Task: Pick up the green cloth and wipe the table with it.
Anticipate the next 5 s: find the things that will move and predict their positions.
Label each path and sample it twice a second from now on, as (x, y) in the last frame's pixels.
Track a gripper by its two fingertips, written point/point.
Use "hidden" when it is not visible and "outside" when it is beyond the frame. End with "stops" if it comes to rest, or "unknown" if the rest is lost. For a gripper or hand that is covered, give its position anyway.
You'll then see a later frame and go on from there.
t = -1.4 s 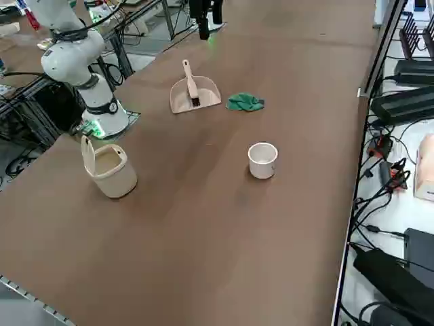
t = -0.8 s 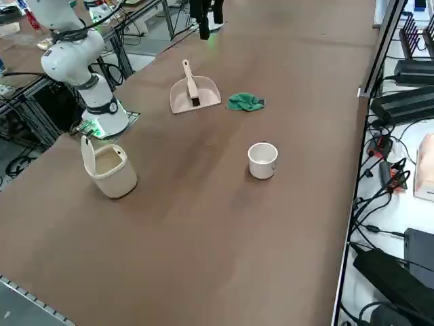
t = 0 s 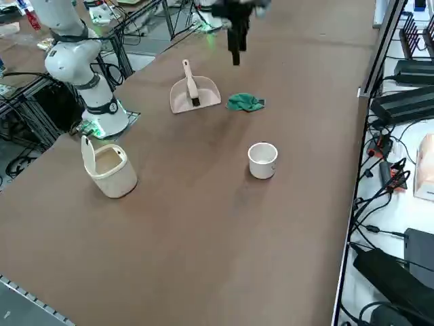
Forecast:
green cloth: (245, 103) (245, 103) (245, 103) (242, 103) (237, 105) (225, 118) (205, 144) (202, 151) (214, 141) (219, 135) (205, 150)
gripper: (237, 65)/(244, 52) (248, 90)/(251, 78) (247, 103)/(251, 91) (246, 103)/(249, 99) (244, 100)/(245, 99) (223, 109)/(224, 108) (197, 141)/(198, 140) (203, 149)/(204, 148) (225, 130)/(226, 129) (230, 124)/(230, 123) (213, 146)/(213, 145)

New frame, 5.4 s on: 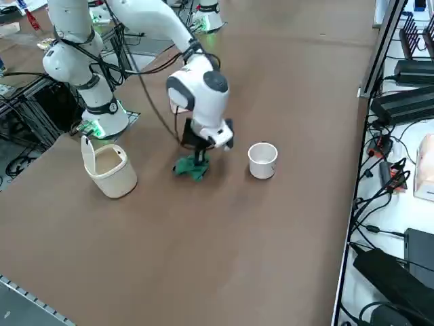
green cloth: (191, 166) (203, 151) (214, 135) (227, 119) (243, 102) (258, 84) (255, 91) (252, 99) (250, 104) stops
gripper: (196, 165)/(196, 164) (193, 163)/(193, 162) (219, 129)/(220, 128) (240, 107)/(241, 106) (253, 85)/(254, 84) (258, 71)/(258, 70) (247, 87)/(247, 87) (246, 99)/(250, 94) (251, 87)/(259, 74) (248, 77)/(255, 63) (237, 58)/(247, 44)

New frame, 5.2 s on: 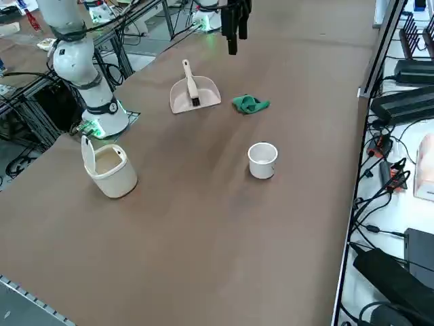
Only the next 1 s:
gripper: (232, 54)/(242, 39) (215, 48)/(226, 33) (205, 43)/(216, 28)

